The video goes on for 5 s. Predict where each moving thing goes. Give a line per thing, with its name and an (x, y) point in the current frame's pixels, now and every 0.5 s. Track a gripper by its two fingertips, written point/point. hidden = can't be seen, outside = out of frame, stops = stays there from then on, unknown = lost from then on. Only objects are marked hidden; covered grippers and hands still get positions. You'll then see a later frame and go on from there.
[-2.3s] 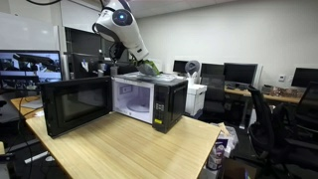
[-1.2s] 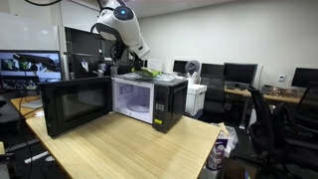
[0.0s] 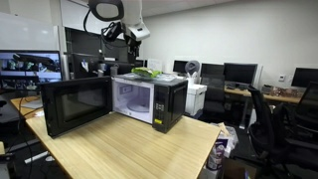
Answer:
black microwave door: (78, 106) (78, 106) (78, 106) (78, 106) (78, 106) (78, 106) (78, 106) (80, 107) (85, 108) (93, 108) (105, 108)
gripper: (134, 67)/(137, 57) (112, 56)/(116, 47) (94, 53)/(98, 44) (94, 60)/(96, 50) (86, 63)/(83, 52) (77, 68)/(71, 57) (70, 80)/(62, 69) (64, 91)/(55, 80) (66, 95)/(59, 84) (79, 97)/(72, 86) (95, 100)/(89, 90)

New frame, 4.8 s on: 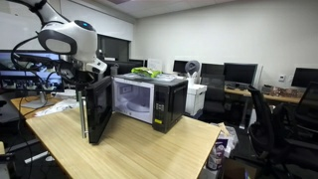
green snack bag: (146, 72) (146, 72) (146, 72) (147, 72) (152, 73) (153, 73) (153, 73) (153, 73) stops
black microwave door: (98, 108) (115, 107) (126, 105) (130, 103) (133, 102) (133, 102) (133, 102) (135, 101) stops
black microwave: (150, 101) (150, 101) (150, 101) (151, 101) (155, 101) (156, 101) (156, 101) (157, 101) stops
gripper: (88, 99)/(81, 89) (106, 100)/(100, 91) (121, 100)/(115, 91) (127, 101)/(123, 92) (130, 100)/(127, 90) (131, 108)/(129, 98) (130, 109)/(128, 99) (142, 102)/(140, 93) (136, 107)/(134, 98) (116, 91)/(116, 81) (111, 78)/(112, 68)

